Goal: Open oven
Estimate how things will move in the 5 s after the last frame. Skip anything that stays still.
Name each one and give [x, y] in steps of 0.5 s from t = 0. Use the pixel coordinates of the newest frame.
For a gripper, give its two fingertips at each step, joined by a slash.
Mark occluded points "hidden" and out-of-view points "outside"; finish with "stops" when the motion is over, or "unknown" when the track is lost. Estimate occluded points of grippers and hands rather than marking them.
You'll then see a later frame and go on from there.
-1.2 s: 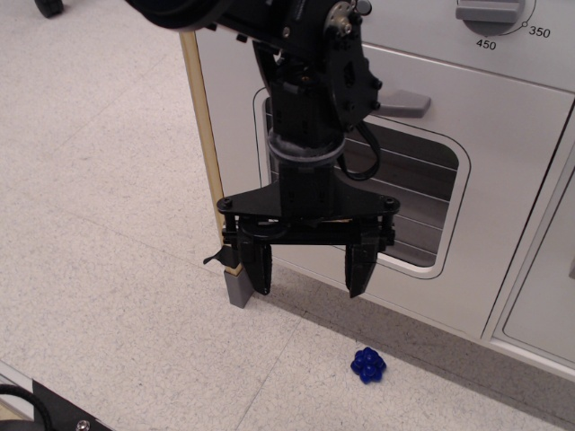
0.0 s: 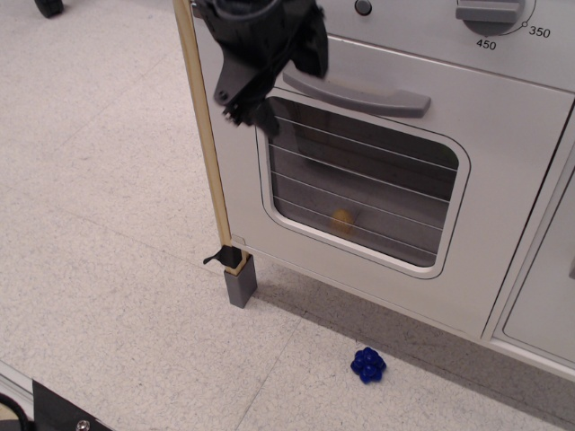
white oven door with window: [372, 171] [372, 171] [372, 172] [367, 183] [354, 201] [346, 210] [348, 208] [333, 220] [302, 235] [228, 248] [154, 248]
black gripper: [273, 136]/[321, 77] [302, 143]/[334, 84] [322, 149]/[344, 90] [314, 160]/[341, 100] [284, 172]/[325, 117] [282, 170]/[335, 119] [369, 134]/[426, 79] [340, 189]/[406, 130] [272, 220]/[350, 170] [165, 207]/[248, 178] [85, 184]/[163, 173]

